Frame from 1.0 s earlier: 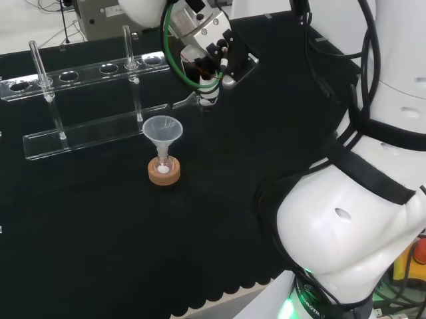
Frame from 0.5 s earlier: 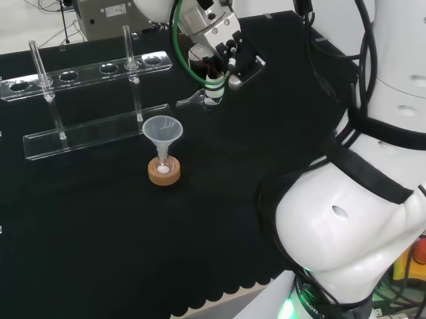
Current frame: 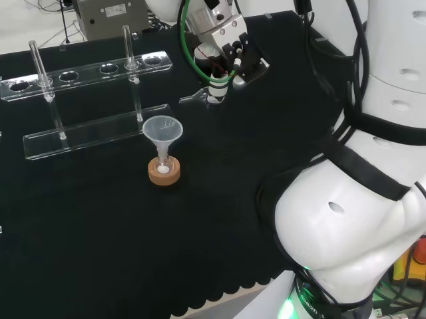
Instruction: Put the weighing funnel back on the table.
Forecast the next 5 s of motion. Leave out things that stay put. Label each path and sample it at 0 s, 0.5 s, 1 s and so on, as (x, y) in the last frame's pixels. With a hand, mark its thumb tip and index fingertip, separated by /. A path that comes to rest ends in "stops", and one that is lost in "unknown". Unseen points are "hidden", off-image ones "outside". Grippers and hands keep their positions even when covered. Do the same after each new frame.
glass weighing funnel: (202, 97) (200, 99) (200, 103) (205, 110) (205, 117) (202, 124) (199, 130) (197, 133) (195, 135) stops
robot hand: (212, 100)/(209, 90) (210, 102)/(208, 92) (210, 106)/(207, 96) (214, 113)/(211, 102) (214, 120)/(211, 109) (212, 128)/(208, 118) (209, 134)/(205, 123) (206, 137)/(202, 127) (204, 139)/(201, 129) stops

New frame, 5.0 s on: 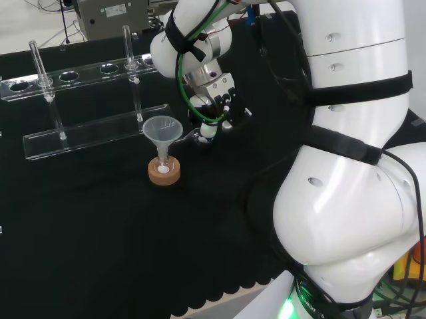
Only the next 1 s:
robot hand: (202, 140)/(199, 131) (203, 140)/(200, 130) (205, 129)/(194, 101)

